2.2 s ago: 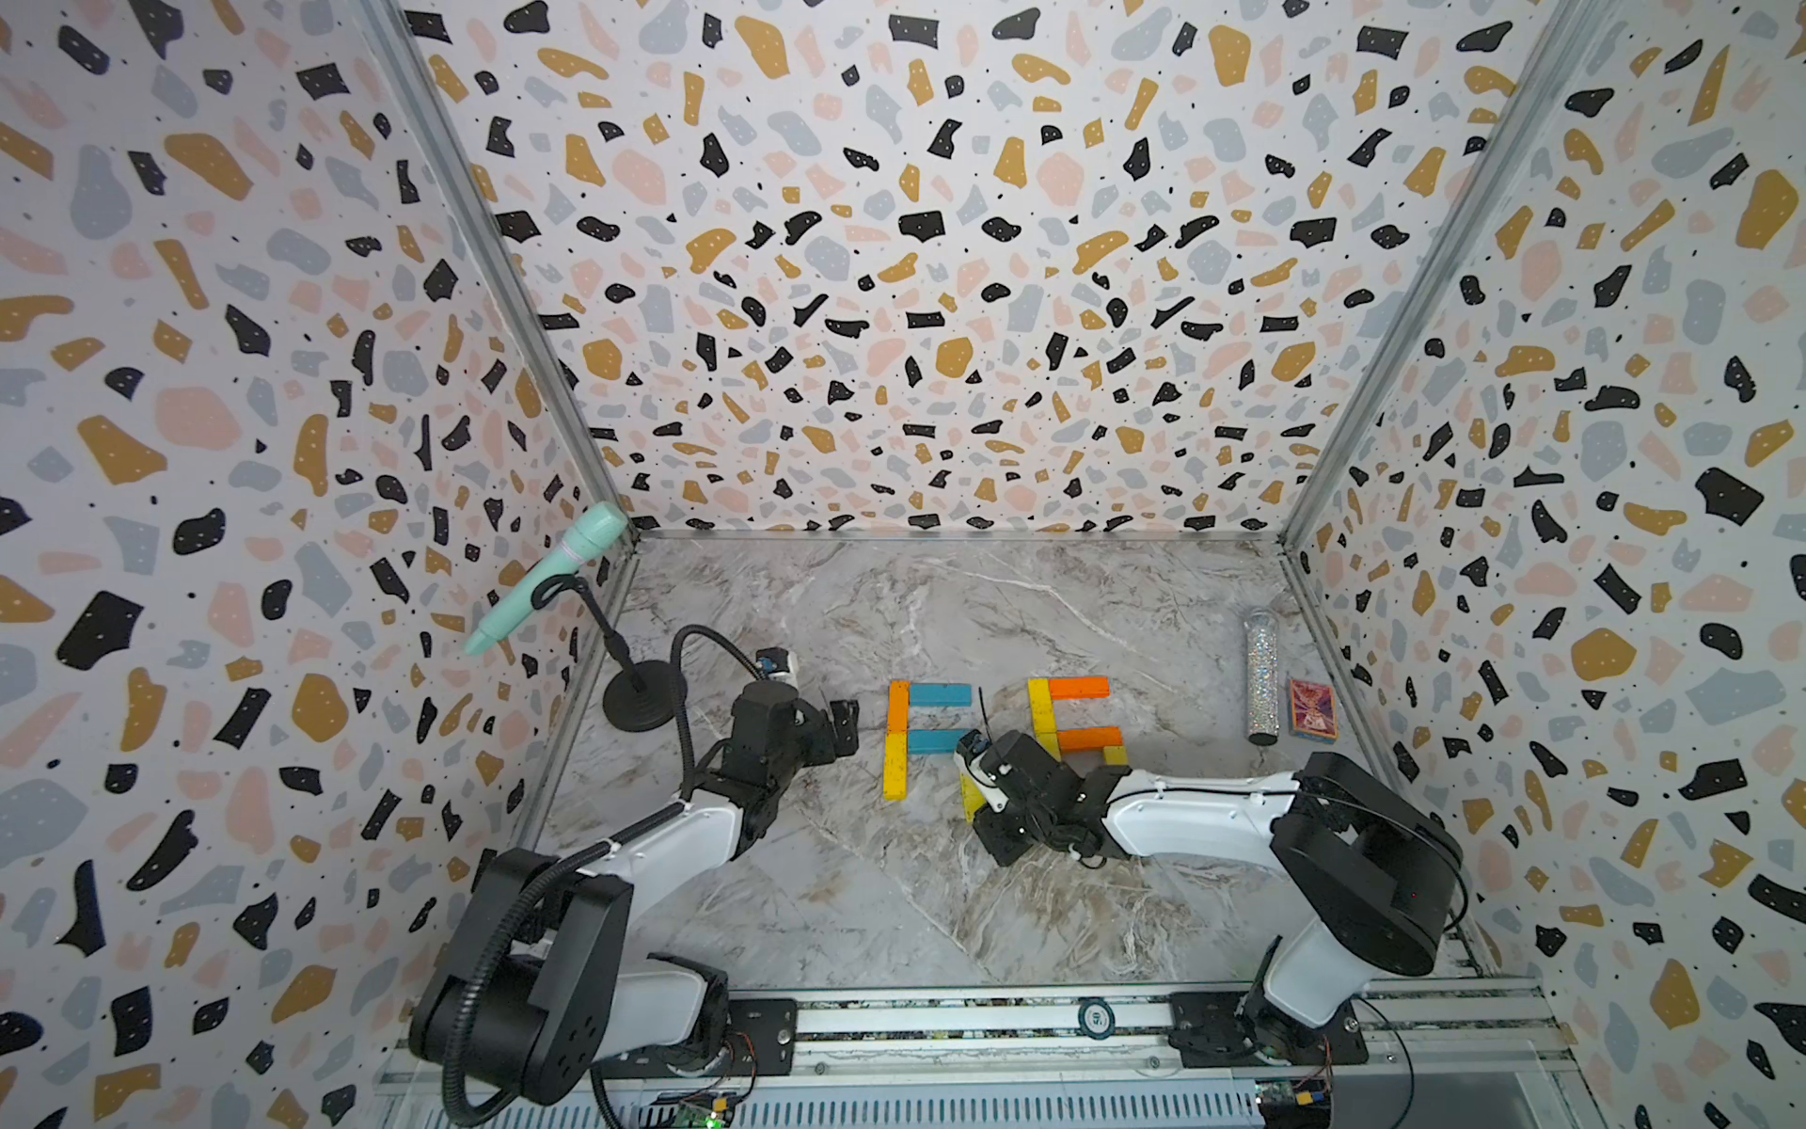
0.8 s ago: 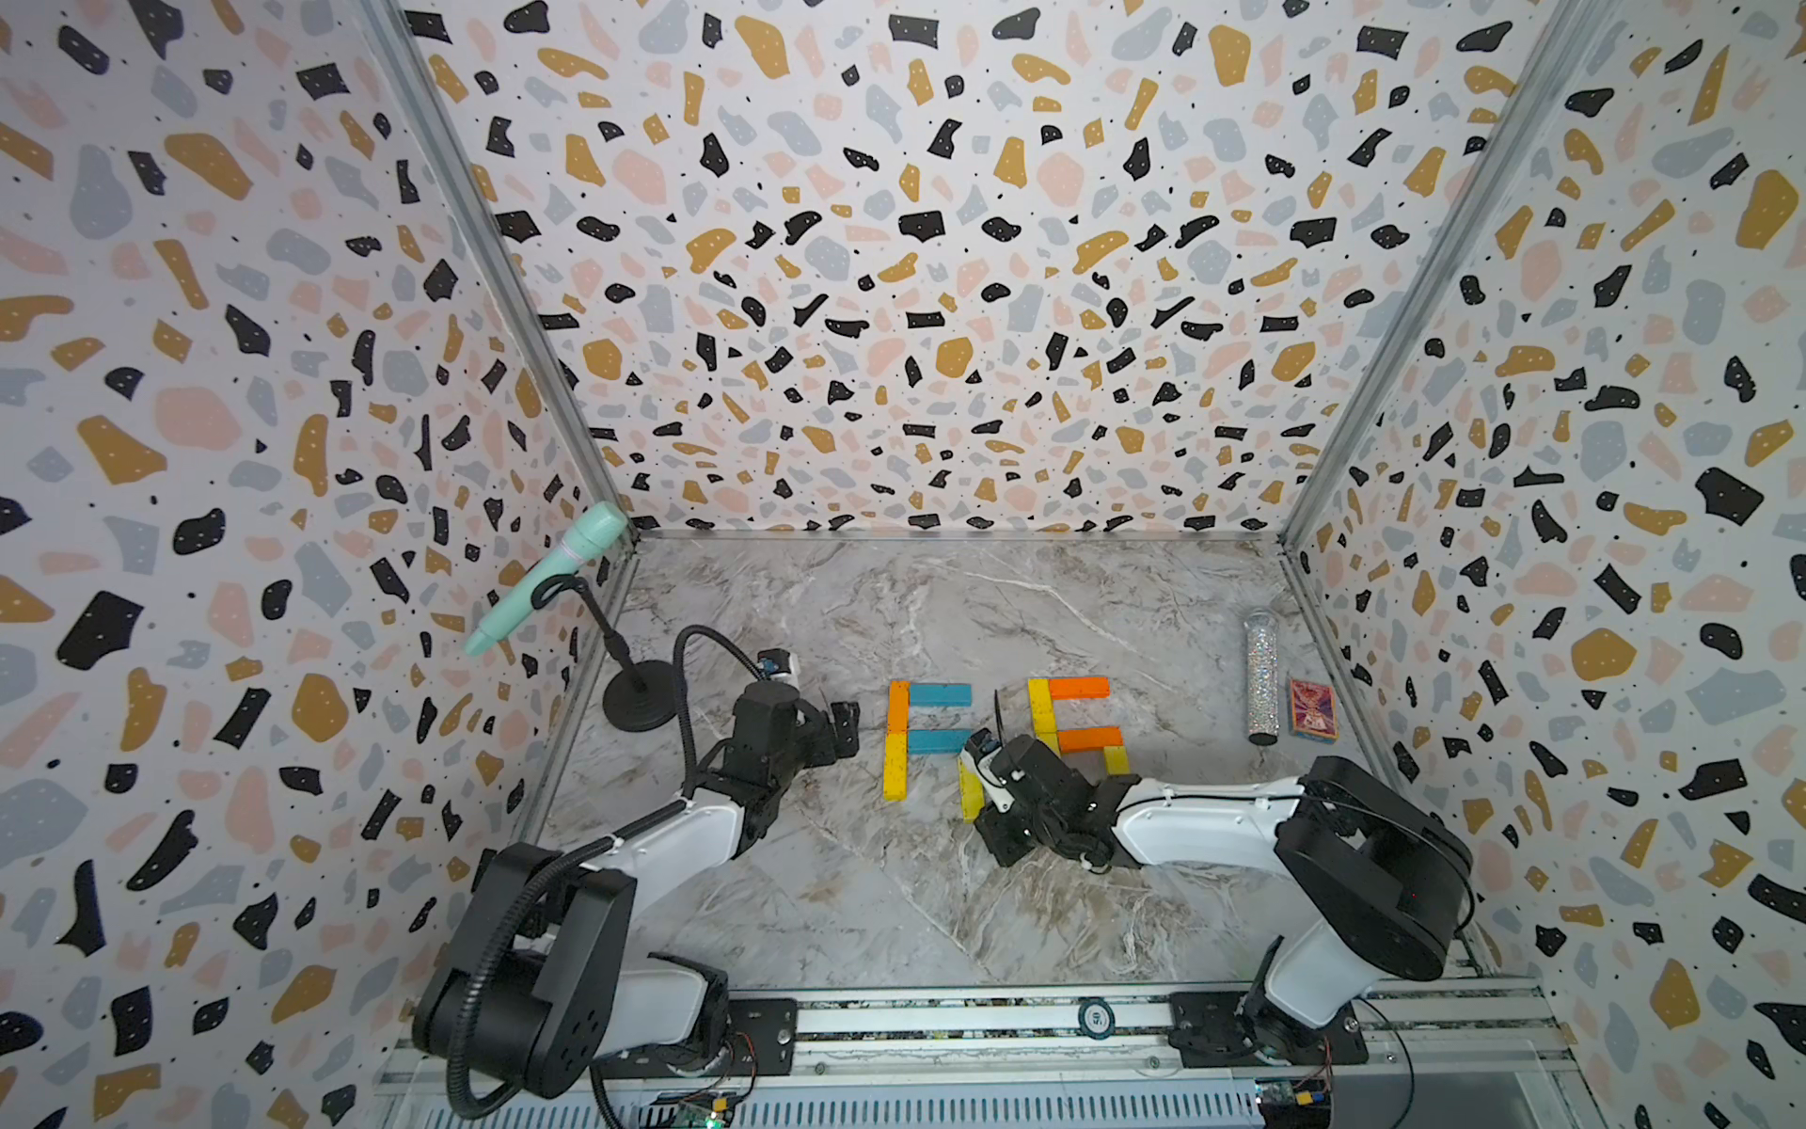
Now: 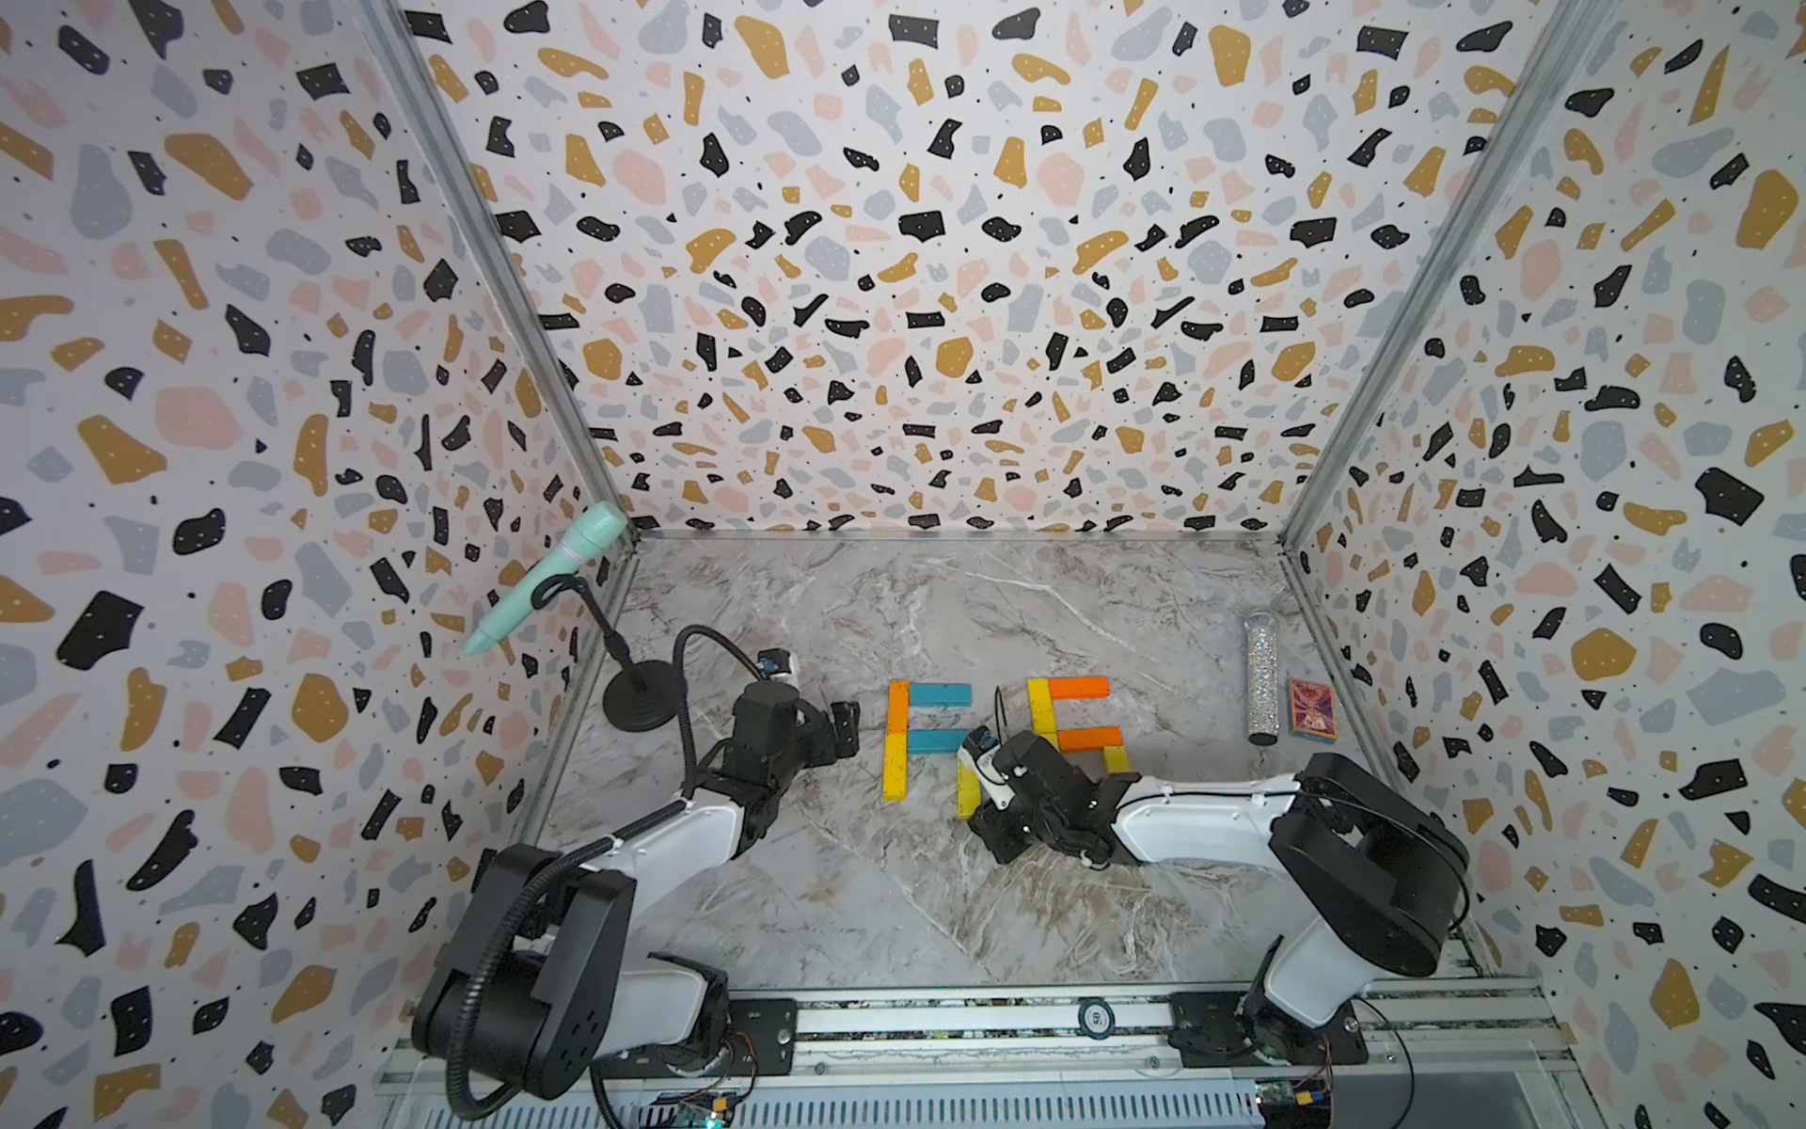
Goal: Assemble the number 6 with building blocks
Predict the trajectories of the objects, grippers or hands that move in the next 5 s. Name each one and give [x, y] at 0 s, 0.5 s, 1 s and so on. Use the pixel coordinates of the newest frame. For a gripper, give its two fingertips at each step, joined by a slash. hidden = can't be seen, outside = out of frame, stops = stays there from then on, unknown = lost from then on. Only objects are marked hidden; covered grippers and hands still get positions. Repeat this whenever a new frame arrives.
left gripper: [852, 706]/[855, 745] [855, 734]/[852, 773] [880, 793]/[872, 833] [883, 796]/[875, 835] [881, 794]/[875, 834] [883, 782]/[879, 822] [867, 740]/[868, 779] [845, 710]/[851, 750] [824, 689]/[834, 731] [780, 603]/[791, 653] [760, 619]/[772, 670]
right gripper: [971, 821]/[996, 858] [996, 799]/[1019, 833] [996, 793]/[1013, 827] [983, 786]/[1000, 820] [980, 784]/[997, 818] [984, 798]/[1003, 832] [977, 829]/[1000, 864] [959, 832]/[990, 869] [939, 824]/[977, 860] [831, 726]/[865, 757] [816, 720]/[845, 745]

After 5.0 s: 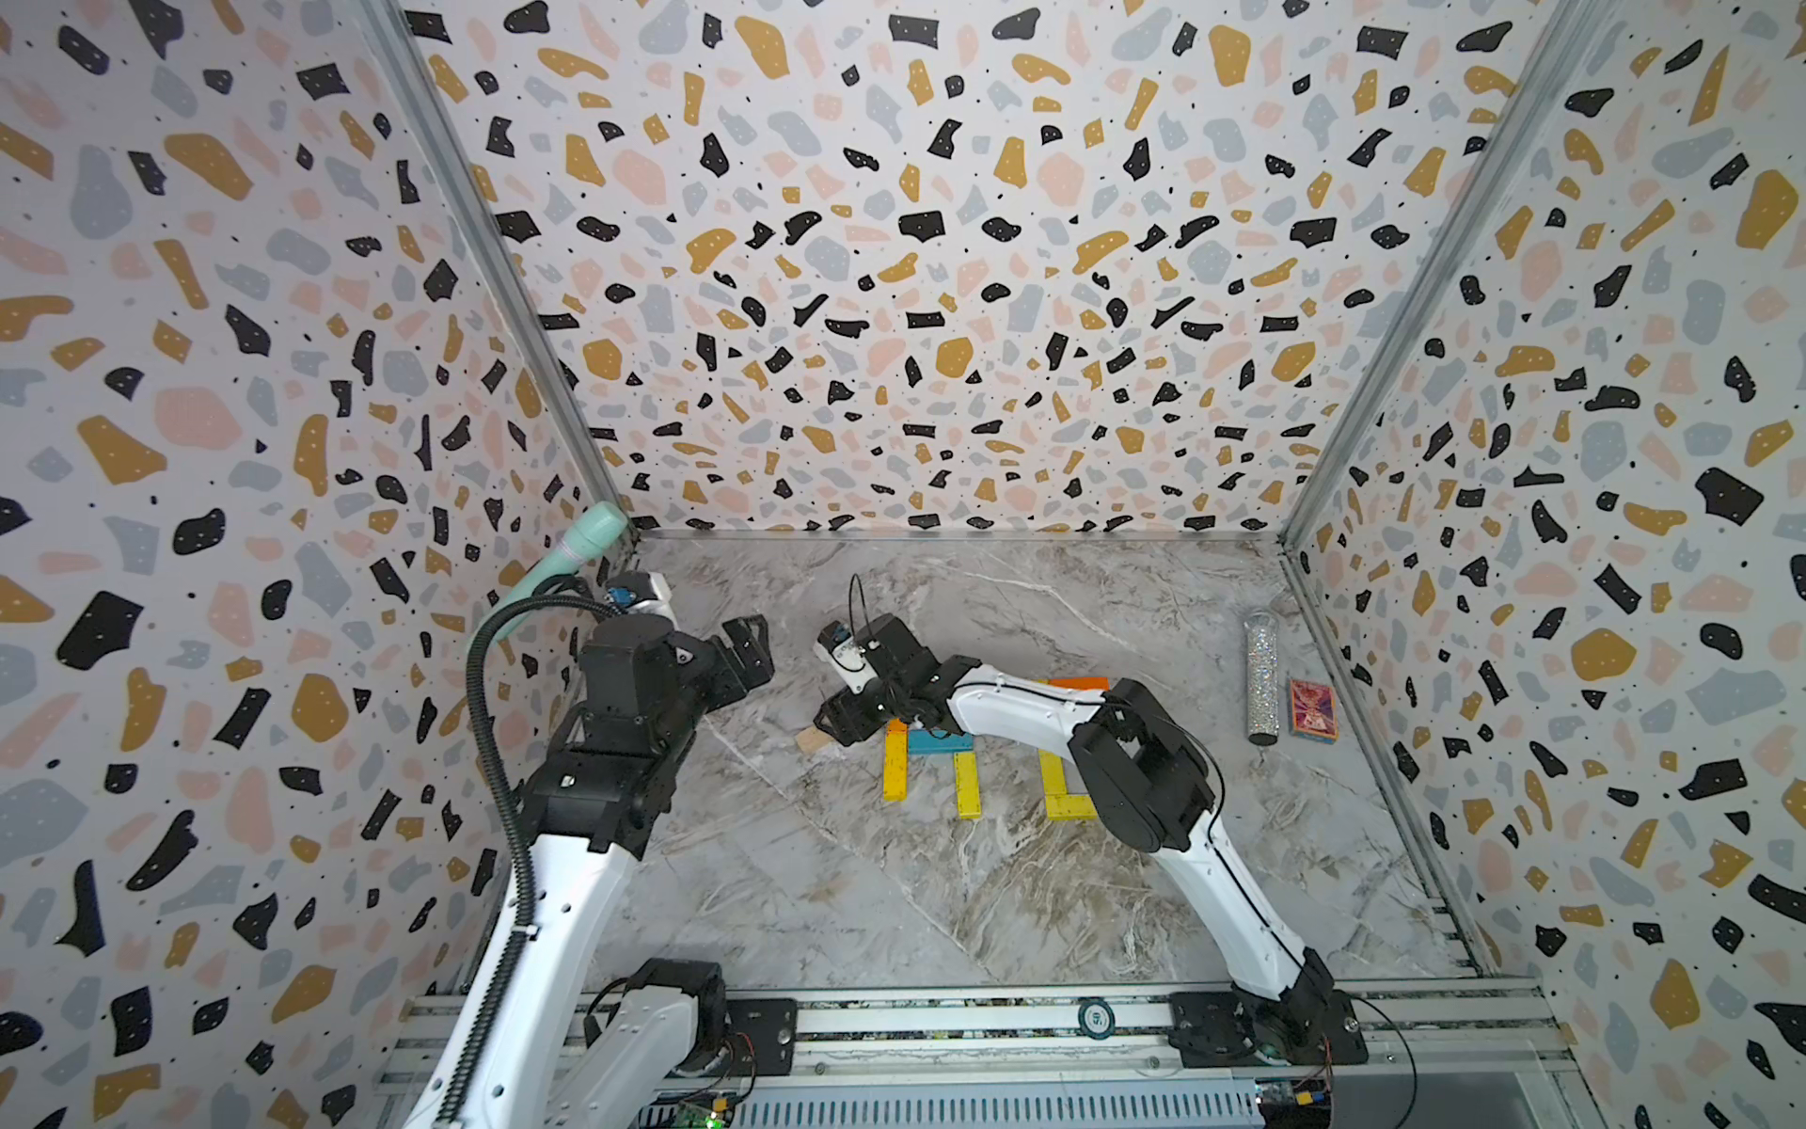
plain wooden block: [824, 737] [818, 742] [799, 766] [793, 776] hidden hidden [858, 818] [892, 839] [906, 846] stops
left gripper: [759, 621]/[770, 672] [765, 627]/[773, 677] [752, 618]/[763, 667] [725, 607]/[739, 655] [729, 607]/[743, 655] [733, 609]/[746, 656] [752, 640]/[757, 684] [797, 731]/[793, 772] [824, 787]/[813, 824] [836, 827]/[824, 857] [845, 835]/[834, 862]
right gripper: [816, 720]/[844, 745] [796, 734]/[827, 751] [789, 772]/[825, 791] [782, 779]/[816, 802] [774, 785]/[809, 811] [793, 793]/[832, 820] [853, 827]/[901, 851] [887, 849]/[935, 868] [902, 863]/[953, 884] [931, 873]/[982, 909] [927, 872]/[976, 912]

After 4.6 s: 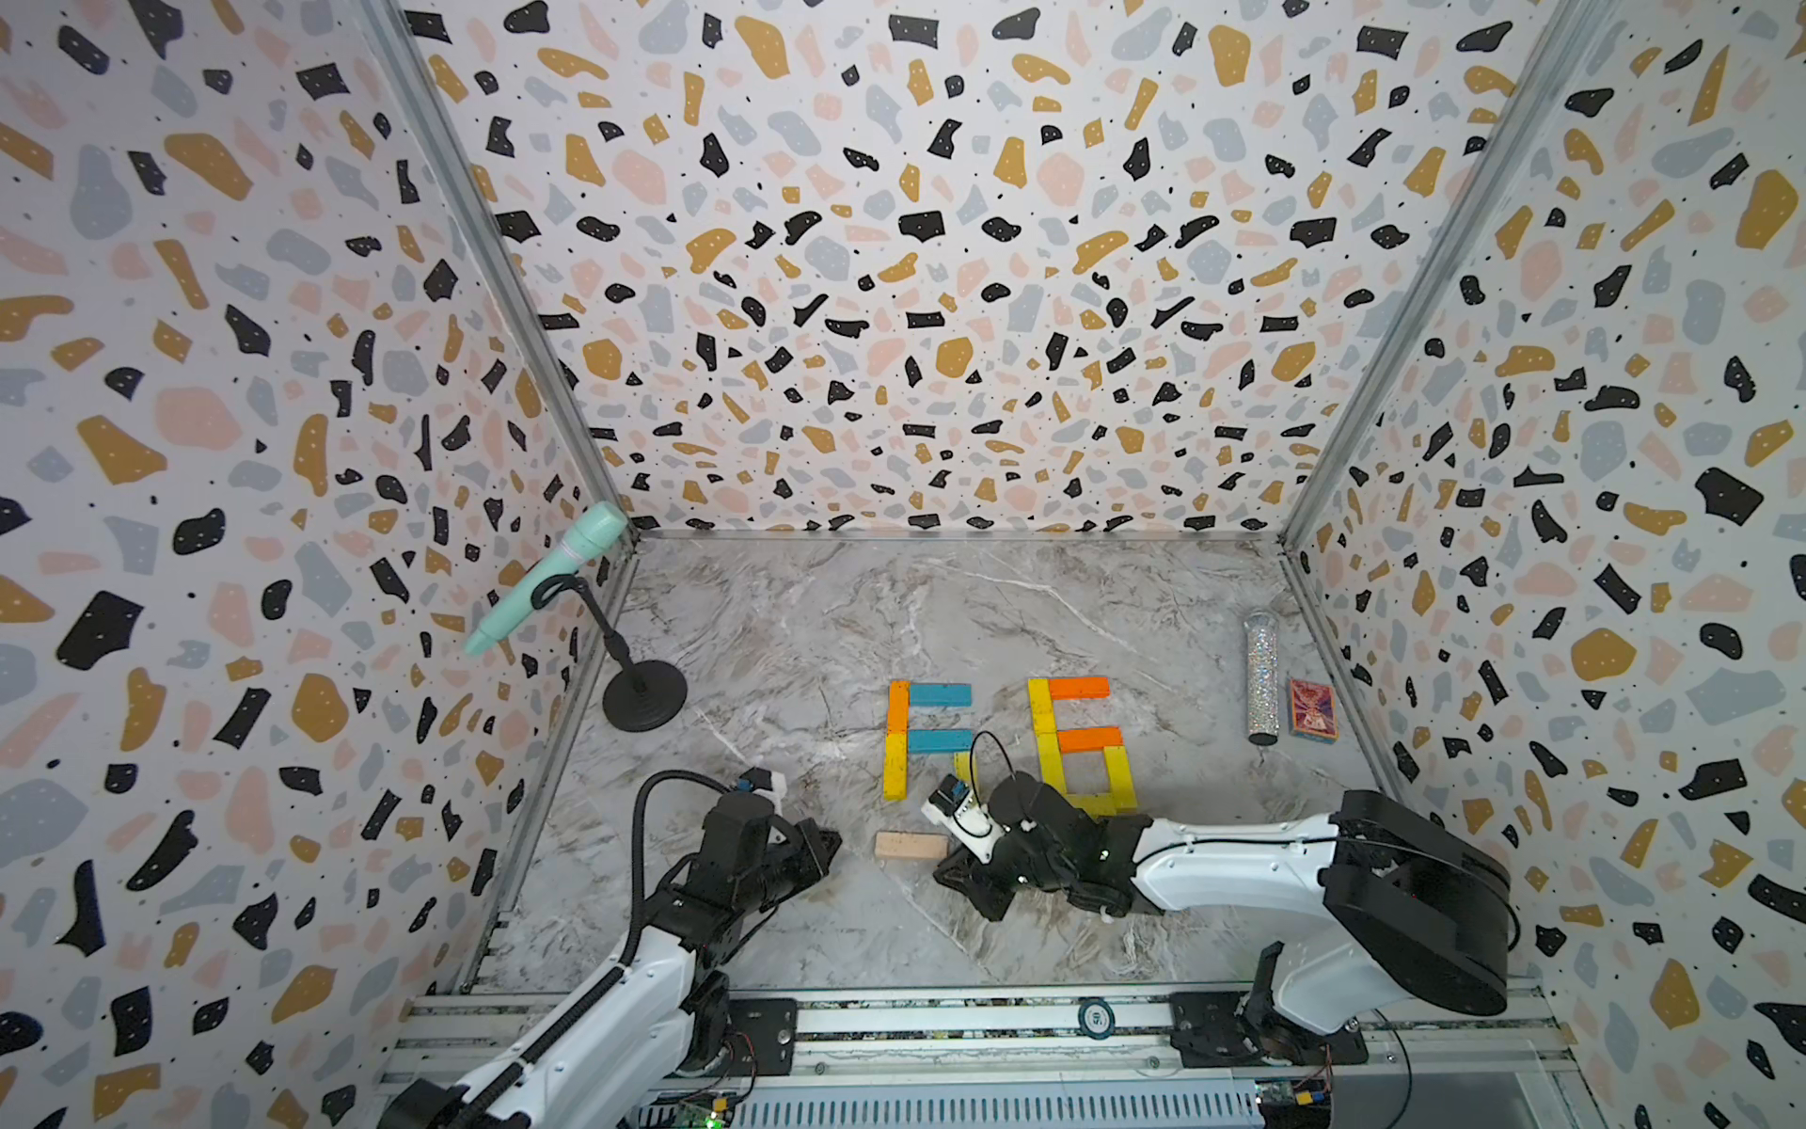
plain wooden block: [909, 844] [909, 843] [909, 842] [909, 836] [911, 824] [911, 820] stops
left gripper: [838, 835]/[827, 864] [847, 834]/[835, 862] [856, 833]/[844, 859] [862, 832]/[850, 857] [867, 829]/[853, 855] [870, 823]/[858, 849] [875, 818]/[861, 844] stops
right gripper: [937, 875]/[988, 914] [925, 872]/[972, 911] [913, 868]/[957, 908] [906, 861]/[947, 900] [906, 849]/[945, 886] [906, 845]/[945, 884] [906, 838]/[945, 875] [906, 835]/[945, 874] [911, 829]/[951, 869] [939, 813]/[977, 857] [963, 813]/[995, 855]

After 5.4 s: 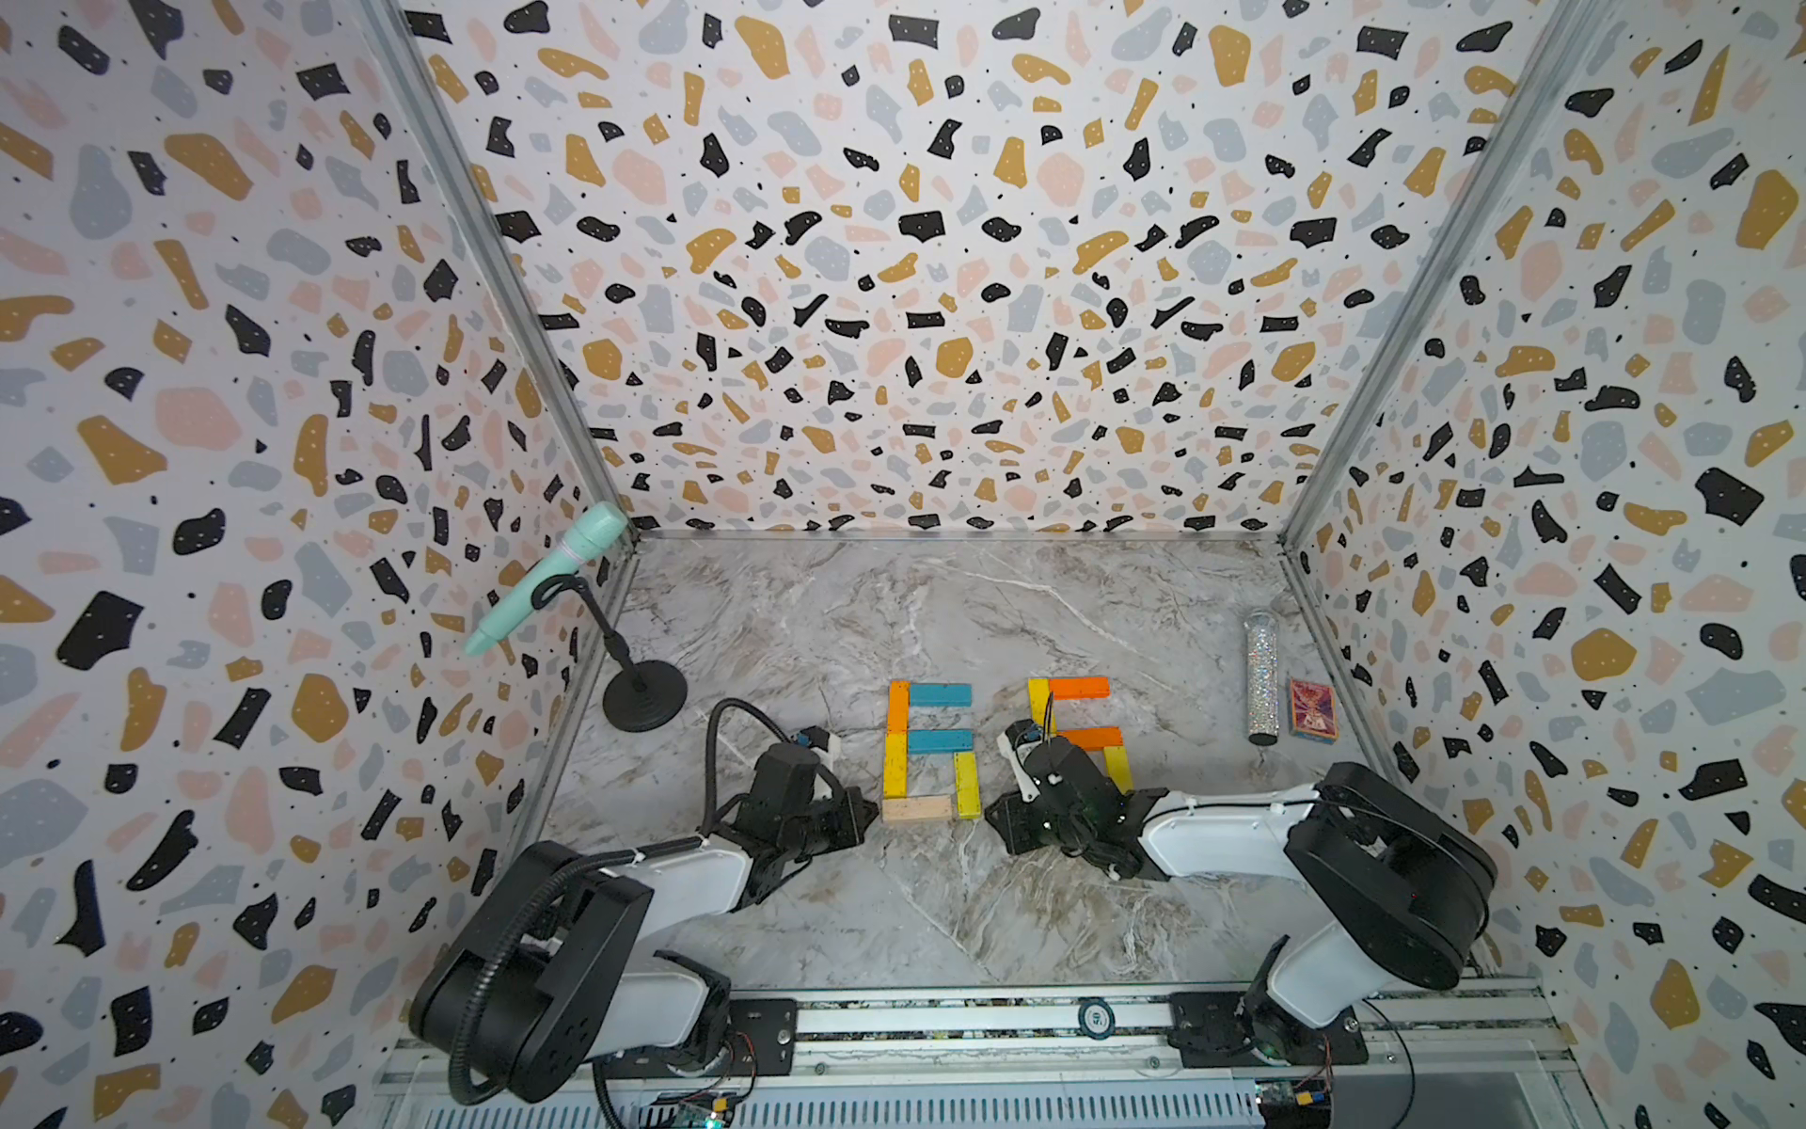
left gripper: [878, 807]/[866, 833] [877, 804]/[866, 830] [876, 804]/[864, 830] [870, 807]/[861, 832] [873, 810]/[861, 835] [880, 810]/[866, 833] [882, 807]/[868, 831] [879, 795]/[868, 822] [866, 771]/[864, 803] [870, 782]/[868, 813] [878, 782]/[872, 813]
right gripper: [985, 813]/[1010, 852] [985, 813]/[1010, 853] [983, 815]/[1010, 854] [982, 816]/[1010, 855] [979, 805]/[1007, 841] [976, 807]/[1005, 844] [982, 812]/[1009, 850] [988, 805]/[1012, 845] [988, 769]/[1010, 809] [990, 749]/[1011, 789] [991, 745]/[1014, 785]

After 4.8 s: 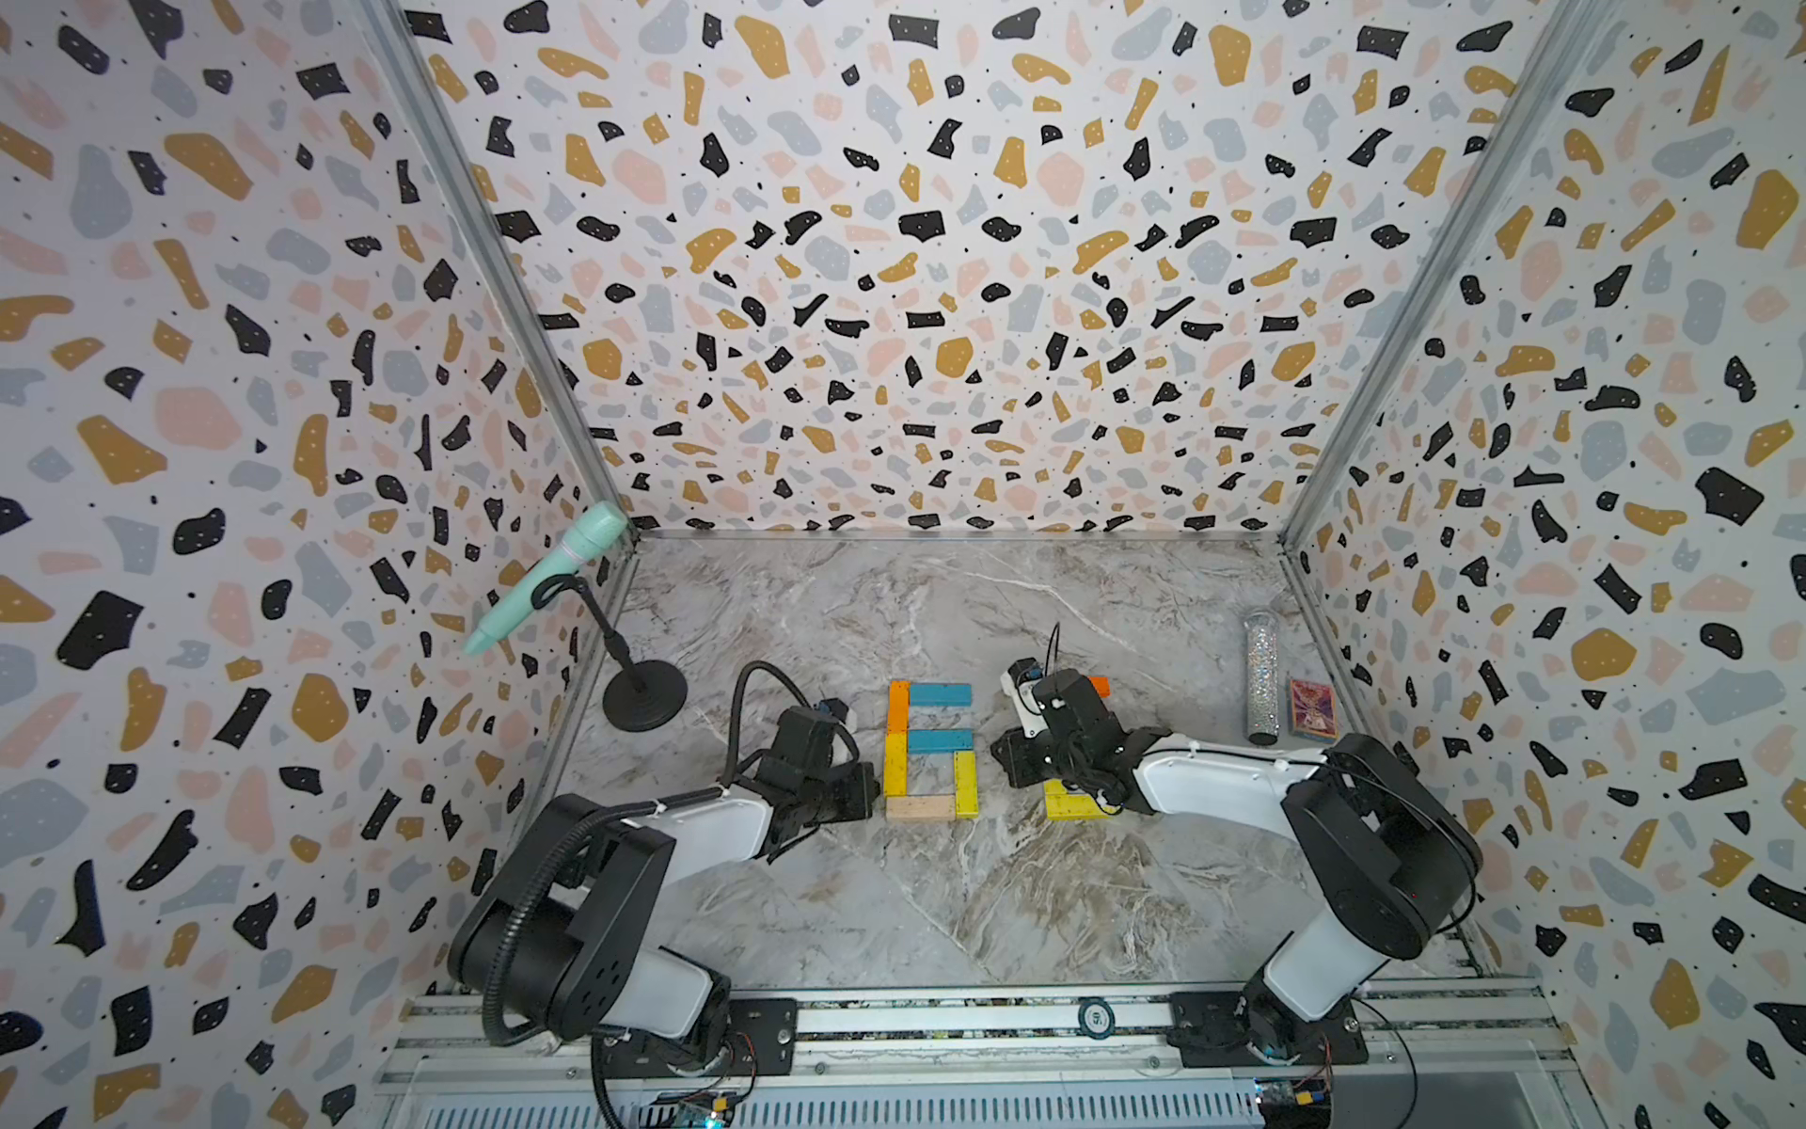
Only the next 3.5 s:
left gripper: [878, 782]/[872, 813] [878, 782]/[872, 813] [874, 779]/[870, 810] [869, 776]/[868, 807] [867, 756]/[867, 787] [862, 714]/[864, 747] [805, 674]/[821, 717] [768, 646]/[793, 697]
right gripper: [990, 745]/[1013, 785] [993, 745]/[1016, 785] [996, 740]/[1020, 780] [1000, 735]/[1024, 774] [1012, 724]/[1037, 765] [1059, 705]/[1082, 753] [1146, 700]/[1152, 752] [1205, 697]/[1199, 751]

